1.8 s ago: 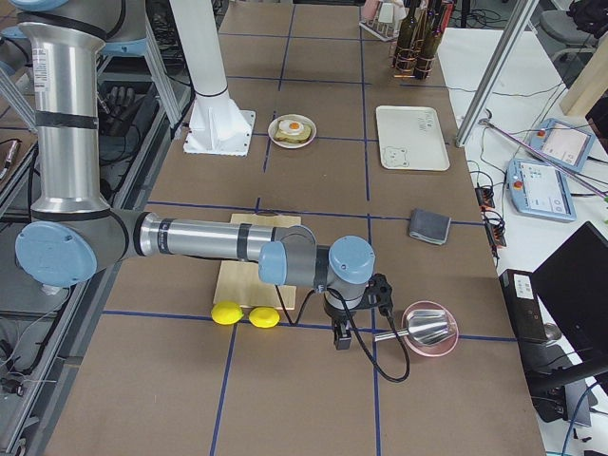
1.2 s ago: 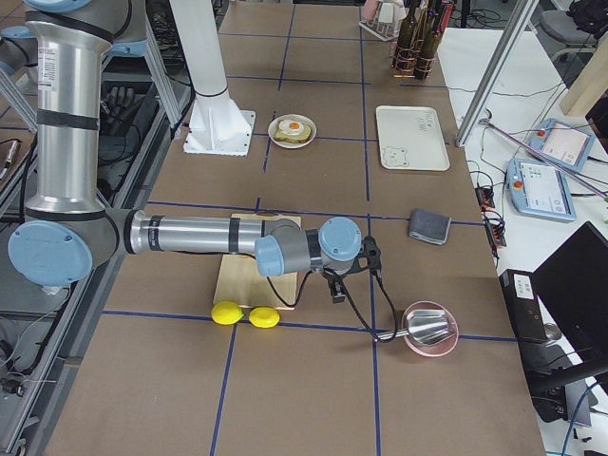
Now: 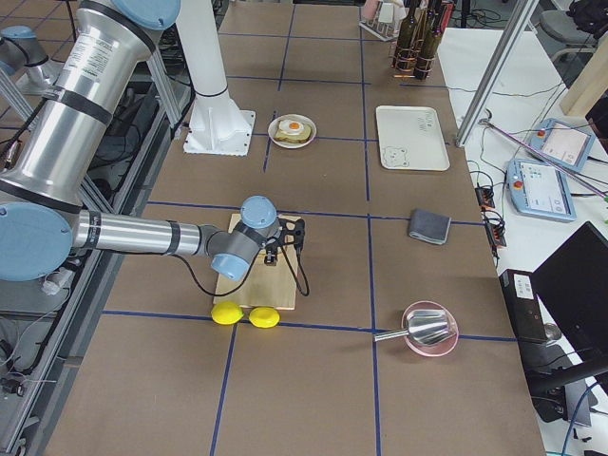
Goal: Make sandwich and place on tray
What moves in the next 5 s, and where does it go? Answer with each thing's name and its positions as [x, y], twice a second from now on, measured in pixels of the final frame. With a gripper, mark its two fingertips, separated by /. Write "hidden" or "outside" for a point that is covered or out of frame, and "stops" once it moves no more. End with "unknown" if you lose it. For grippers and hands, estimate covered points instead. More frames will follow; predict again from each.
plain bread slice: [266, 246] [266, 246] [266, 246] [266, 242] [268, 227] [276, 201] [287, 167] [298, 133] [301, 119] [298, 122] [297, 123]
robot's right gripper: [278, 238]/[275, 260] [272, 243]/[270, 263] [272, 246]/[271, 261] [272, 250]/[272, 253] [272, 236]/[272, 238] [285, 202]/[285, 203] [309, 153]/[309, 154] [306, 127]/[306, 128] [302, 127]/[301, 128] [300, 129]/[300, 130] [310, 126]/[308, 142]

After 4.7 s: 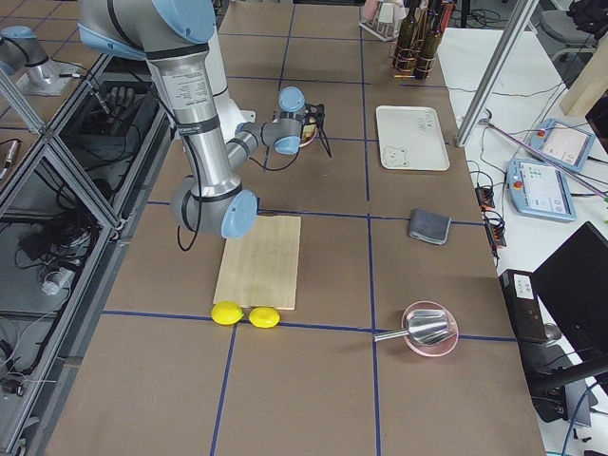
robot's left gripper: outside outside outside outside [358, 24]/[349, 28] [332, 67]/[326, 70] [310, 99]/[308, 102] [306, 109]/[304, 113] [304, 115]/[303, 117] stops
robot's right gripper: [302, 128]/[301, 132] [317, 129]/[314, 149] [336, 155]/[336, 175] [344, 210]/[352, 234] [329, 256]/[335, 285] [307, 278]/[313, 310] stops

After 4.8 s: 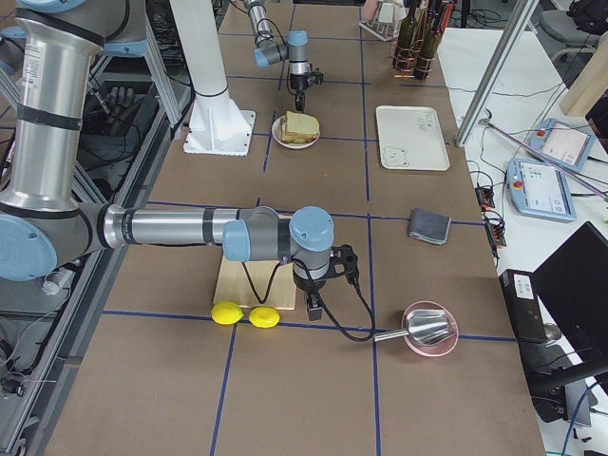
plain bread slice: [301, 124] [317, 116] [339, 113] [370, 117] [402, 121] [414, 123] stops
white round plate: [295, 132] [311, 125] [332, 121] [363, 125] [395, 129] [408, 132] stops
bread slice with fried egg: [296, 132] [312, 124] [333, 120] [364, 124] [396, 128] [409, 131] stops
robot's left gripper: [303, 118]/[303, 118] [309, 113]/[309, 113] [338, 105]/[338, 105] [376, 108]/[376, 108] [402, 110]/[402, 110] [407, 115]/[408, 117] [407, 110]/[409, 117] [399, 87]/[399, 95] [380, 47]/[377, 55] [368, 8]/[361, 16] outside
robot's right gripper: [306, 282]/[312, 314] [306, 283]/[312, 315] [304, 291]/[310, 324] [305, 294]/[309, 327] [305, 295]/[309, 328] [305, 295]/[309, 328] [307, 298]/[311, 331] stops

